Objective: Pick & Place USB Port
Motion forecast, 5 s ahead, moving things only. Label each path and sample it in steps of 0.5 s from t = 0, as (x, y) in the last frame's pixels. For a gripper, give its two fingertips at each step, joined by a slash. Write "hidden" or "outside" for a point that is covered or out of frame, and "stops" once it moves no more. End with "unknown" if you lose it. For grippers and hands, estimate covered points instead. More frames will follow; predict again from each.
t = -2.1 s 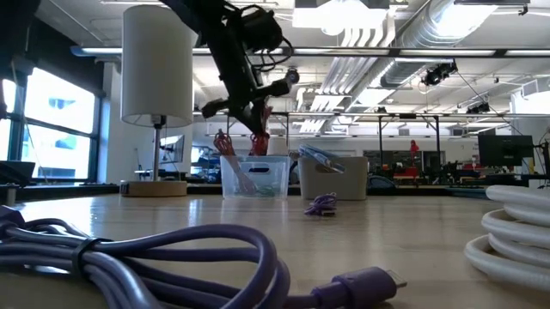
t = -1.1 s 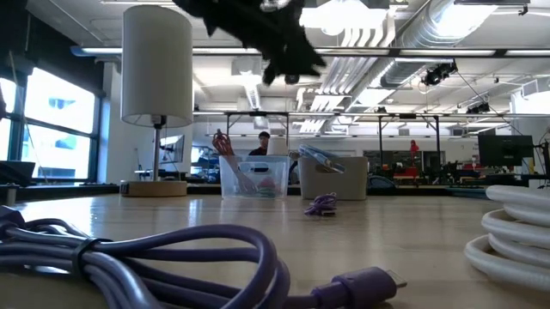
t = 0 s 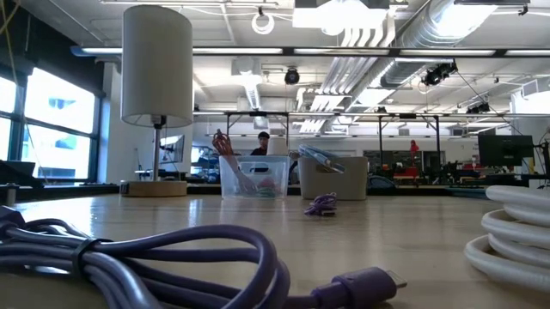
robot's left gripper: outside outside (39, 8)/outside outside outside outside outside outside outside outside outside

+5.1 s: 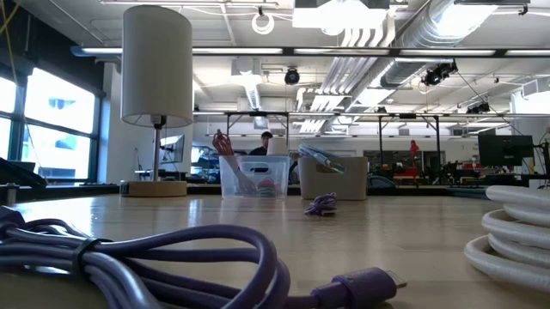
white coiled cable: hidden hidden hidden (19, 208) (39, 122) hidden hidden hidden hidden hidden hidden

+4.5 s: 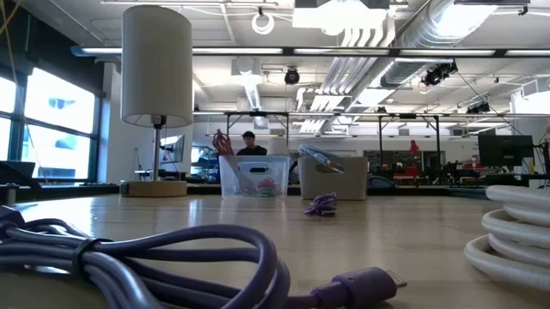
white coiled cable: hidden hidden hidden hidden (340, 45) (332, 93) (329, 128) (329, 148) (330, 157) stops
robot's right gripper: outside outside outside outside (343, 52)/(344, 53) (339, 99)/(340, 100) (342, 132)/(343, 132) (342, 151)/(343, 151) (346, 165)/(347, 165) (347, 167)/(349, 167) (341, 166)/(352, 168)

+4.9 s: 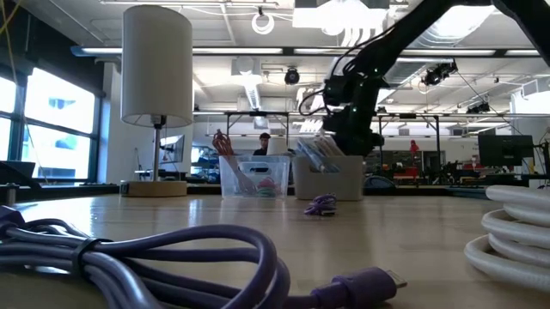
robot's left gripper: outside outside outside outside (192, 0)/outside (155, 32)/(145, 24) (151, 34)/(141, 27) stops
robot's right gripper: (342, 167)/(352, 169) (342, 133)/(353, 136) (377, 32)/(376, 49) outside (403, 11)/(373, 13) (390, 101)/(363, 95) (358, 112)/(333, 105) (364, 145)/(332, 139) (341, 173)/(313, 168) (341, 190)/(313, 186) (332, 213)/(319, 211)

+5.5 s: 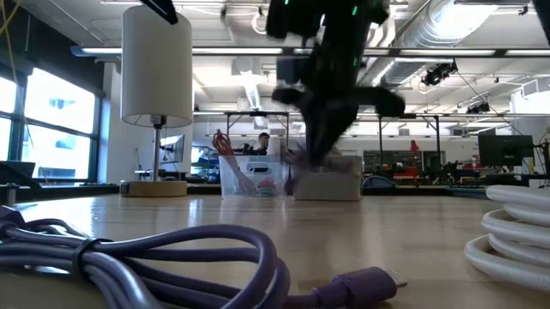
purple bundled cable: (314, 165) (347, 28) hidden hidden hidden (326, 0) (322, 0) (317, 0) hidden (223, 41) (242, 93)
robot's left gripper: (175, 22)/(172, 13) outside outside outside outside outside outside outside outside (220, 21)/(220, 21) (252, 72)/(252, 72)
robot's right gripper: (317, 171)/(316, 171) outside outside outside outside outside outside outside outside outside outside

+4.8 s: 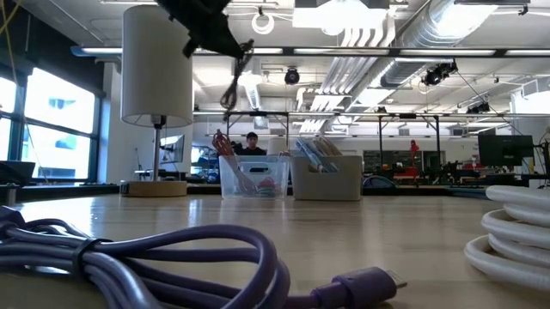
purple bundled cable: (237, 77) (250, 116) (250, 147) (248, 179) (250, 183) stops
robot's left gripper: (241, 55)/(241, 55) (257, 92)/(257, 92) (254, 103)/(261, 100) (289, 40)/(290, 27) outside outside outside outside outside outside outside
robot's right gripper: outside outside outside outside outside outside outside outside outside/(508, 103) outside outside/(534, 265)

